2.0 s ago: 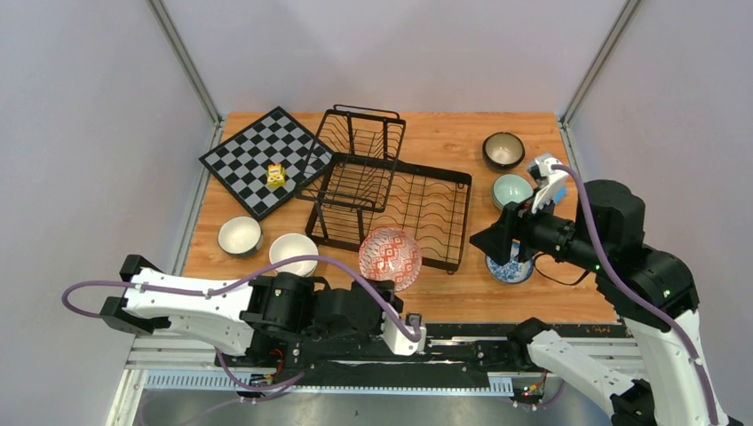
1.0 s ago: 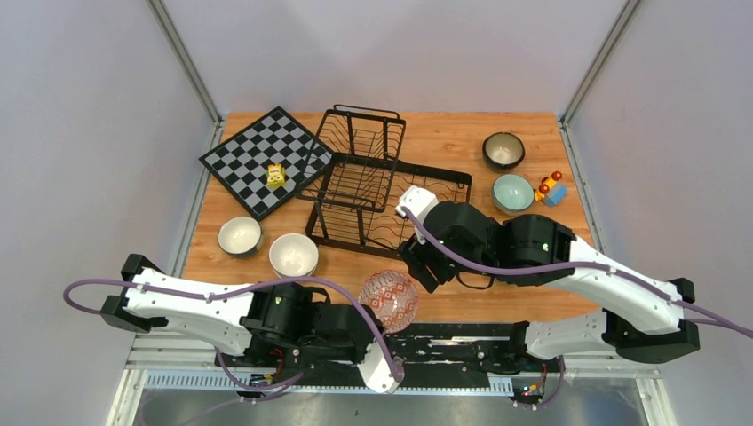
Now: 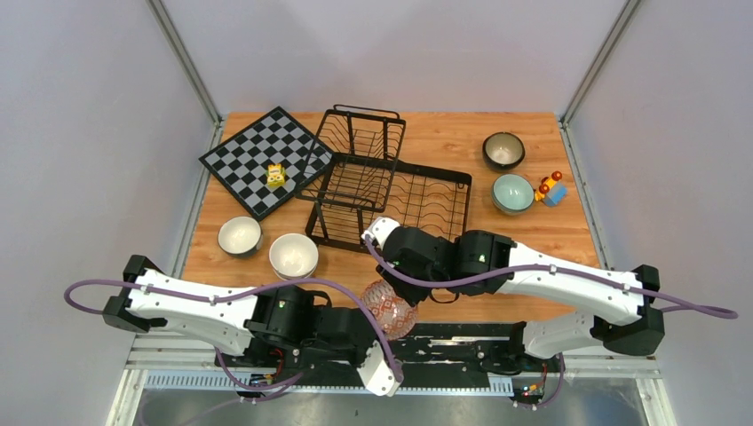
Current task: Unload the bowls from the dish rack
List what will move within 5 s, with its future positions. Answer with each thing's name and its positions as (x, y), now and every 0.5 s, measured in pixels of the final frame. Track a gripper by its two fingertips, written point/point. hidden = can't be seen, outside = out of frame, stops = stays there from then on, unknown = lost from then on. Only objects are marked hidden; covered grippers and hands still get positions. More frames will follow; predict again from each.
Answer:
red patterned bowl: (387, 309) (385, 309) (403, 305) (464, 275) (449, 305) (438, 300) stops
robot's left gripper: (379, 333)/(379, 333) (377, 334)/(377, 334) (387, 293)/(379, 337) (350, 254)/(371, 296) (334, 254)/(369, 277) (296, 250)/(333, 259) (291, 250)/(328, 258) (292, 250)/(329, 259) (298, 251)/(336, 262) (305, 252)/(342, 265) (323, 252)/(361, 269)
robot's right gripper: (397, 293)/(404, 284) (399, 290)/(399, 290) (410, 286)/(410, 286) (488, 266)/(488, 265) (468, 303)/(468, 303) (457, 298)/(457, 298) (457, 297)/(457, 297) (456, 294)/(457, 294) (455, 296)/(462, 296) (453, 295)/(465, 295) (445, 289)/(467, 287)

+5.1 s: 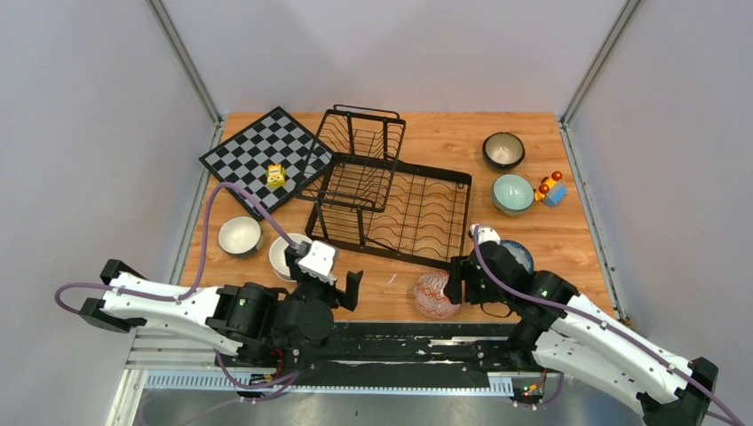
black wire dish rack: (386, 194) (386, 194) (386, 194) (386, 194) (387, 193) (391, 188) (398, 180) (399, 173) stops
robot's left gripper: (323, 252)/(362, 269) (322, 253)/(361, 263) (315, 238)/(352, 244) (290, 231)/(327, 235) (296, 228)/(335, 234) (298, 231)/(336, 237) (305, 233)/(344, 240) (310, 236)/(348, 243) (311, 237)/(350, 245) (303, 256)/(332, 256) (273, 254)/(285, 249)
robot's right gripper: (445, 289)/(467, 286) (451, 281)/(473, 280) (459, 242)/(478, 246) (457, 232)/(467, 234) (464, 230)/(464, 230) (469, 223)/(469, 223) (475, 221)/(475, 221) (472, 210)/(473, 210) (457, 193)/(474, 200) (449, 232)/(464, 233) (439, 262)/(451, 260)

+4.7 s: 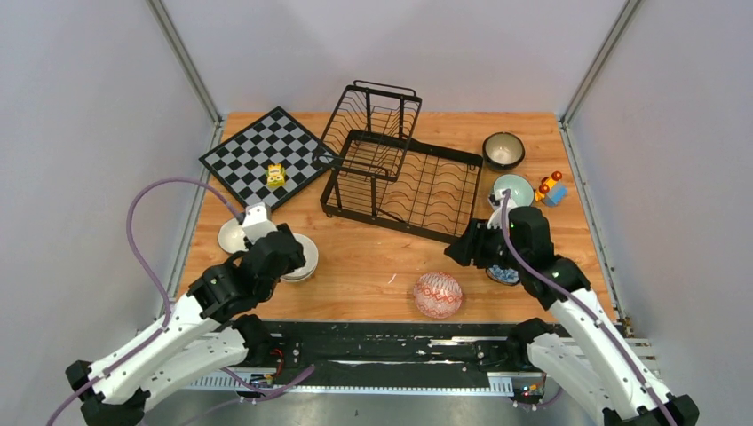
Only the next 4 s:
robot's left gripper: (284, 250)/(301, 245) (267, 257)/(279, 251) (271, 265)/(277, 261) (273, 267)/(277, 265) (258, 266)/(278, 253) (260, 259)/(268, 254) (262, 257)/(270, 251) (264, 258)/(272, 253) (249, 235)/(283, 218)
robot's right gripper: (446, 250)/(459, 250) (431, 264)/(443, 262) (414, 263)/(424, 259) (378, 256)/(392, 249) (366, 254)/(380, 246) (371, 257)/(385, 248) (372, 256)/(387, 248) (373, 256)/(388, 248) (403, 238)/(420, 225)

